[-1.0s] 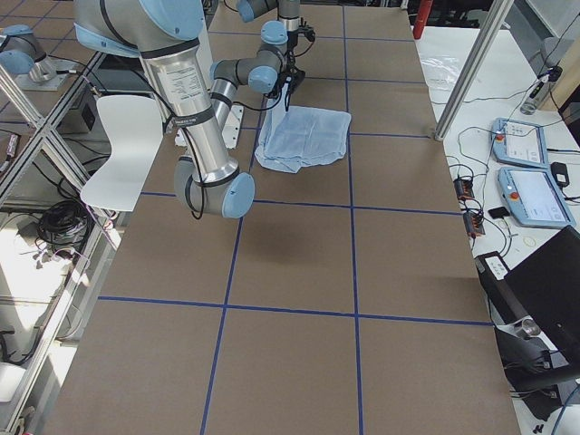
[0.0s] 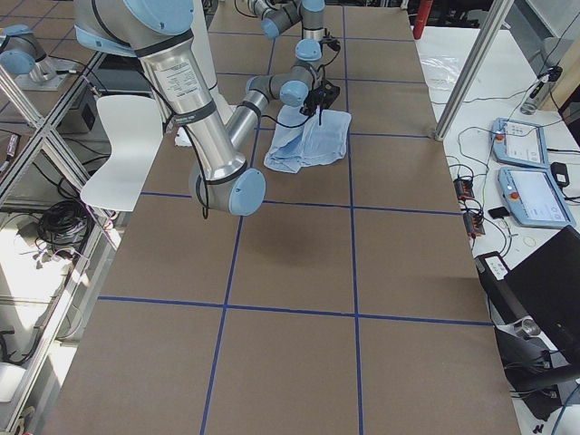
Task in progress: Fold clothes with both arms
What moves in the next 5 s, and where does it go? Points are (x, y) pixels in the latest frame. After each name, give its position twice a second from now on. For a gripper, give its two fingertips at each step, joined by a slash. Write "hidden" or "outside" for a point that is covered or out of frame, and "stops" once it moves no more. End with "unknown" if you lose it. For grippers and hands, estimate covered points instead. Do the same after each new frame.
robot's left gripper: (316, 90)/(316, 90) (328, 98)/(329, 98) (339, 103)/(339, 103) (340, 104)/(341, 105) (342, 95)/(350, 101) (348, 78)/(356, 85) (352, 53)/(355, 61) (357, 18)/(355, 28) outside outside outside/(327, 2)
robot's right gripper: (315, 118)/(315, 118) (326, 123)/(326, 123) (337, 130)/(337, 131) (341, 131)/(338, 134) (346, 125)/(337, 138) (341, 114)/(332, 131) (344, 121)/(343, 138) (354, 153)/(360, 171) (342, 195)/(352, 216) (333, 218)/(341, 243) (329, 227)/(335, 252)

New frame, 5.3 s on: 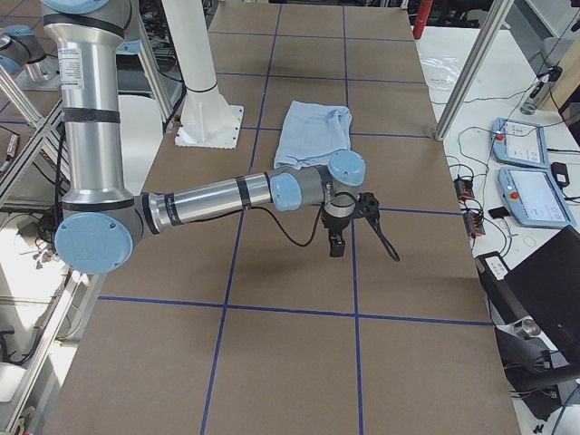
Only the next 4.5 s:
robot's right gripper: (327, 229)/(333, 255) (325, 241)/(327, 269) (325, 255)/(323, 286) (318, 265)/(317, 297) (315, 268)/(314, 300) stops

